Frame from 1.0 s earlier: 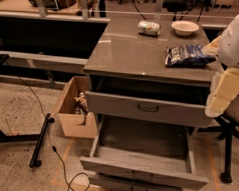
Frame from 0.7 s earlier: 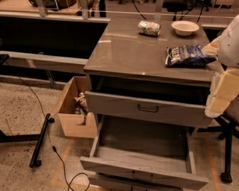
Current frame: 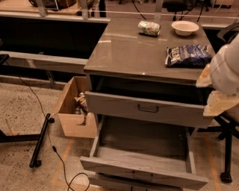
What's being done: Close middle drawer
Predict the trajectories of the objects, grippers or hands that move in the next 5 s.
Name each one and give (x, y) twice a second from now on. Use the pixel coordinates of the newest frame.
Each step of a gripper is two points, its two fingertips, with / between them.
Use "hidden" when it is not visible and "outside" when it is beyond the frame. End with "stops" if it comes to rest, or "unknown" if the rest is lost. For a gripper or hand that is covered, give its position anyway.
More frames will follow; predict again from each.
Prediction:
robot gripper: (197, 85)/(205, 114) (195, 111)/(198, 119) (196, 121)/(198, 126) (197, 129)/(198, 134) (195, 137)/(196, 143) (190, 156)/(192, 162) (187, 165)/(188, 169) (183, 175)/(183, 179) (180, 179)/(181, 183) (180, 185)/(181, 189) (177, 185)/(178, 190)

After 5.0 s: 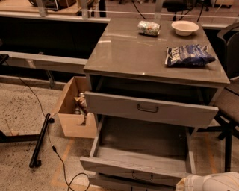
gray drawer with black handle: (144, 152) (144, 152) (144, 148) (144, 142) (144, 137) (145, 132) (145, 126) (145, 124) (146, 122) (146, 120) (146, 117)
robot gripper: (177, 185)/(178, 190) (176, 181)/(176, 186) (176, 175)/(176, 179) (174, 167)/(174, 171) (168, 161)/(167, 165) (164, 154)/(163, 158) (164, 147)/(164, 151) (166, 144)/(165, 147) (167, 142)/(167, 145) (166, 139)/(166, 143) (165, 136)/(164, 140)

